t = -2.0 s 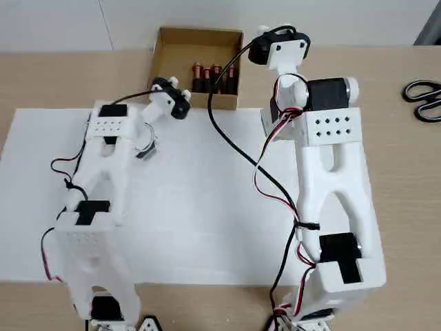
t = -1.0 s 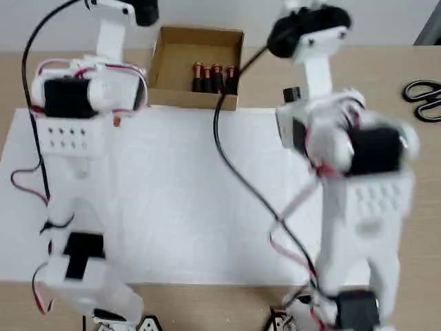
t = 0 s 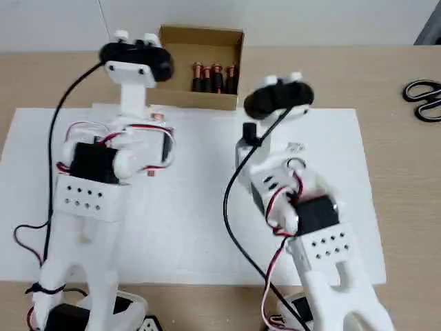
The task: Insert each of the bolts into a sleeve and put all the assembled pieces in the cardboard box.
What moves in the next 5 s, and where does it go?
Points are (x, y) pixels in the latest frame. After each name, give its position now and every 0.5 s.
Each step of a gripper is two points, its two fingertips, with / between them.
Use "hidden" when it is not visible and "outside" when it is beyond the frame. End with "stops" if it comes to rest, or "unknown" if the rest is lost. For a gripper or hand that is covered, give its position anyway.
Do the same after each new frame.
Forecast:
copper bolt: (154, 143) (171, 135) (177, 128) (186, 119) (186, 130) (187, 143) (190, 147) (189, 146) (186, 147) (184, 147) (181, 147)
black sleeve: (250, 135) (237, 145) (233, 153) (216, 167) (212, 170) (209, 172) (203, 177) (200, 179) (199, 179) (197, 182) (196, 184)
left gripper: (151, 130)/(160, 131) (167, 118)/(179, 118) (169, 113)/(184, 112) (177, 105)/(195, 104) (176, 117)/(194, 116) (176, 130)/(193, 129) (179, 134)/(196, 133) (177, 134)/(194, 132) (174, 135)/(190, 132) (171, 135)/(187, 133) (169, 135)/(184, 133)
right gripper: (242, 140)/(257, 137) (230, 151)/(245, 147) (225, 158)/(240, 153) (209, 171)/(224, 164) (205, 174)/(220, 166) (202, 177)/(216, 168) (196, 183)/(208, 172) (194, 185)/(206, 174) (193, 185)/(205, 175) (191, 187)/(204, 177) (189, 189)/(202, 179)

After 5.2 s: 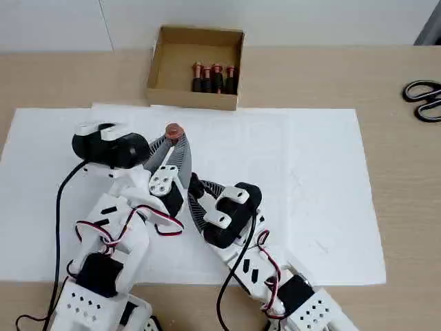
copper bolt: (181, 148) (182, 152) (184, 162) (188, 176) (190, 182) (193, 186) (204, 183) (228, 149) (251, 108) hidden hidden
black sleeve: (195, 185) (195, 186) (194, 187) (194, 188) (194, 189) (196, 189) (205, 183) (228, 150) (240, 79) (222, 36) (219, 47)
left gripper: (167, 135)/(183, 133) (170, 140)/(186, 139) (171, 150)/(187, 148) (175, 165)/(191, 164) (177, 172)/(193, 172) (173, 170)/(200, 173) (143, 163)/(178, 165) (117, 163)/(153, 161) (118, 172)/(154, 171) (119, 176)/(154, 175) (119, 177)/(154, 176)
right gripper: (189, 190)/(201, 180) (189, 192)/(201, 181) (189, 193)/(201, 182) (188, 194)/(200, 183) (189, 194)/(201, 182) (190, 193)/(202, 181) (199, 188)/(212, 177) (221, 154)/(236, 146) (232, 84)/(247, 78) (215, 43)/(229, 37) (215, 53)/(227, 45)

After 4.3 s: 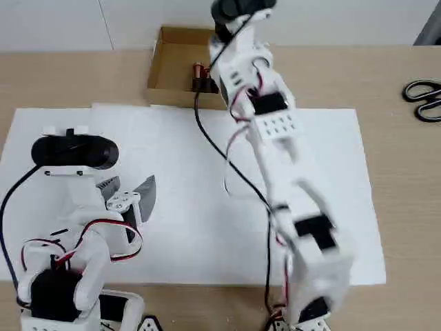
black sleeve: (223, 32) (220, 42) (218, 53) (218, 52) (218, 60) stops
left gripper: (118, 176)/(154, 174) (119, 176)/(154, 175) (119, 177)/(154, 176) (103, 164)/(142, 163) (50, 215)/(102, 215) (63, 194)/(111, 194) (78, 164)/(117, 160) (88, 155)/(122, 148) (99, 171)/(131, 166) (110, 188)/(139, 184) (110, 189)/(140, 185)
right gripper: (215, 39)/(229, 34) (215, 49)/(227, 42) (216, 59)/(225, 50) (226, 53)/(241, 40) (261, 15)/(296, 7) (385, 19)/(414, 22) (363, 89)/(399, 89) (320, 149)/(362, 146) (308, 174)/(346, 175) (296, 199)/(330, 203) (296, 199)/(330, 203)

